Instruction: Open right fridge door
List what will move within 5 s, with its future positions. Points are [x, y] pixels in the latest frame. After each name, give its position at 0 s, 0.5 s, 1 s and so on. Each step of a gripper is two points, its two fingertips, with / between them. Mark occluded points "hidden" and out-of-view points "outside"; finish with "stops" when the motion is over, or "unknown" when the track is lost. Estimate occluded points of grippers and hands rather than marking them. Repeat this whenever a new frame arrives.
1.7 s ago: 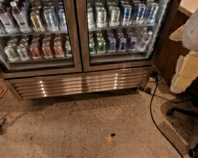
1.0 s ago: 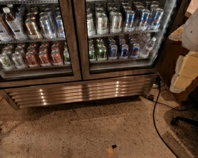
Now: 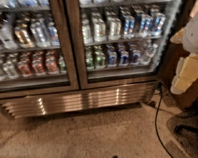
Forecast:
steel-framed glass fridge door: [123, 40] [121, 40] [120, 41] [119, 41] [113, 41] [115, 42] [118, 43] [115, 43] [126, 44] [133, 47] [118, 49]
robot gripper: [171, 40]/[175, 92] [171, 39]/[175, 91] [171, 38]/[175, 91] [168, 38]/[171, 91] [168, 37]/[173, 90] [171, 36]/[175, 90] [168, 37]/[171, 90] stops

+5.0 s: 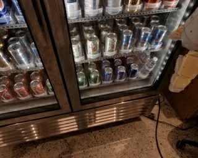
steel-framed glass fridge door: [118, 49] [129, 52] [141, 55] [149, 58] stops
robot gripper: [169, 37]/[173, 90] [167, 37]/[171, 89] [164, 38]/[169, 89] [154, 39]/[159, 89] [131, 43]/[136, 92] [129, 44]/[135, 93] [128, 47]/[133, 94] [130, 51]/[135, 95] [137, 54]/[145, 96] [136, 56]/[146, 99] [134, 58]/[146, 102]

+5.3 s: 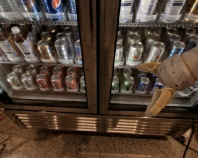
robot gripper: [136, 67]/[148, 115] [131, 67]/[143, 115] [117, 66]/[130, 117] [118, 66]/[132, 117] [119, 69]/[136, 118] [119, 71]/[139, 120] [122, 67]/[138, 118] [125, 61]/[138, 117] [126, 60]/[139, 116] [125, 49]/[139, 115] [125, 46]/[139, 114]

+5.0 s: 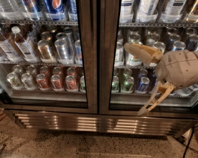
steel-framed glass fridge door: [149, 58] [149, 58] [149, 58] [149, 58] [149, 58] [149, 58] [149, 58] [152, 60] [161, 65] stops
robot gripper: [125, 46]/[139, 114] [123, 48]/[139, 113] [121, 52]/[138, 112] [121, 46]/[138, 104] [123, 29]/[139, 87] [123, 29]/[138, 86] [122, 26]/[135, 76] [123, 24]/[132, 66] [125, 26]/[133, 66] [125, 27]/[124, 55] [125, 27]/[121, 44]

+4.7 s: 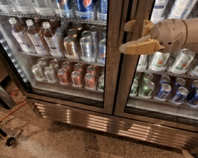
steel-framed glass fridge door: [161, 65] [161, 65] [160, 64] [159, 62] [157, 60] [157, 57] [150, 55] [136, 54] [132, 53] stops
robot gripper: [125, 27]/[120, 49] [125, 27]/[121, 42] [124, 27]/[121, 39] [122, 28]/[121, 39] [122, 28]/[120, 39] [124, 27]/[120, 39] [121, 40]/[120, 44] [121, 42]/[119, 46] [119, 50]/[118, 53] [118, 57]/[117, 60] [117, 60]/[116, 62]

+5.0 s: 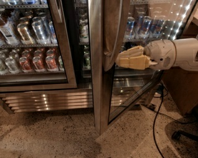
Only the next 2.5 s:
steel-framed glass fridge door: [132, 53] [133, 53] [135, 54] [139, 55] [146, 52] [150, 49]
robot gripper: [117, 60]/[116, 62] [115, 67]/[114, 70] [114, 84]/[114, 87] [114, 99]/[114, 102] stops

